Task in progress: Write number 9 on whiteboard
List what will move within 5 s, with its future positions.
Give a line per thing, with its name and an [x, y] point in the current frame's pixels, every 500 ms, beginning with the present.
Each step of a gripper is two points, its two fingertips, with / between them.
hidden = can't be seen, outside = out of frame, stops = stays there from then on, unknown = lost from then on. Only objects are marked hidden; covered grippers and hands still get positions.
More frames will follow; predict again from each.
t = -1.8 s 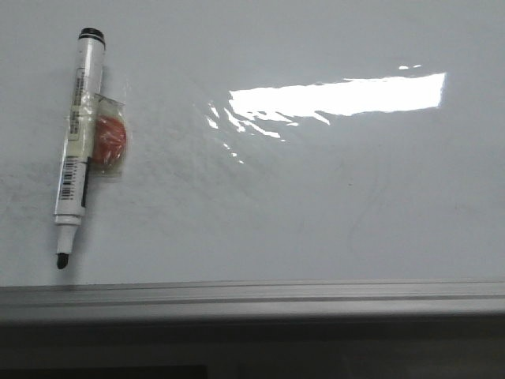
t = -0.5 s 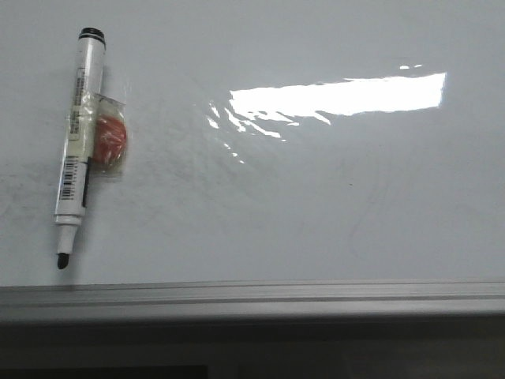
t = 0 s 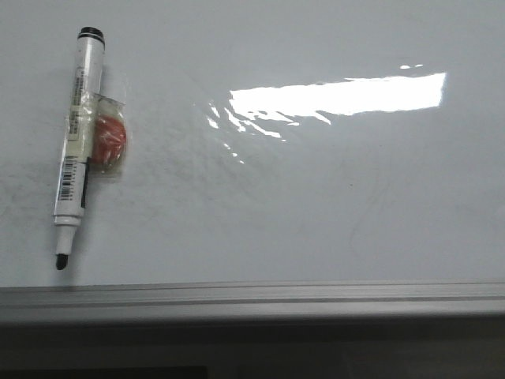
white marker with taped red magnet: [80, 145] [80, 145] [80, 145] [80, 145] [80, 145] [80, 145] [80, 145] [80, 145] [80, 145] [83, 140] [88, 127]
left black gripper: outside outside outside outside outside outside outside [80, 180]/[55, 174] [92, 185]/[61, 176] [102, 189]/[66, 175] [90, 184]/[62, 168]

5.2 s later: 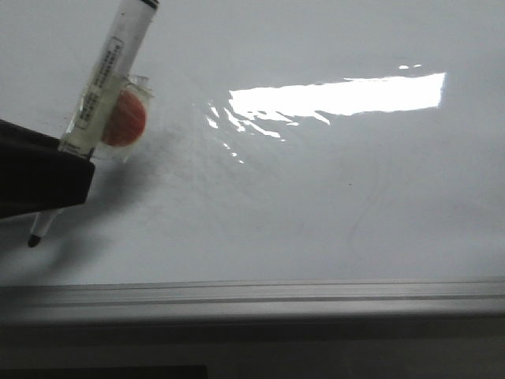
white marker with taped red magnet: [95, 118] [155, 118] [160, 122] [161, 122] [152, 108] [229, 36] [243, 13] [209, 37] [174, 61] [152, 76] [149, 79]
left black gripper: [89, 183]/[63, 159] [119, 208]/[96, 163] [125, 212]/[101, 163] [125, 213]/[101, 164] [103, 189]/[89, 137] outside outside outside outside [118, 126]/[93, 90] [132, 145]/[103, 107]
right black gripper: outside [436, 41]/[485, 43] [140, 91]/[201, 83] [145, 98]/[201, 85] [136, 79]/[189, 71] [220, 16]/[262, 24] outside outside outside [152, 15]/[202, 29] [146, 13]/[199, 26]

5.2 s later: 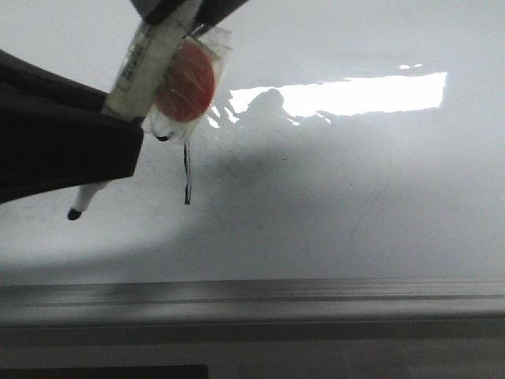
white marker with taped red magnet: [148, 81] [84, 108] [49, 133] stops
left black gripper: [138, 152]/[107, 114] [87, 157]/[56, 149] [64, 170]/[32, 175] outside outside outside outside outside outside outside outside
right black gripper: [144, 13]/[197, 24] [96, 2]/[213, 27] [95, 1]/[212, 27] outside outside outside outside outside outside outside outside

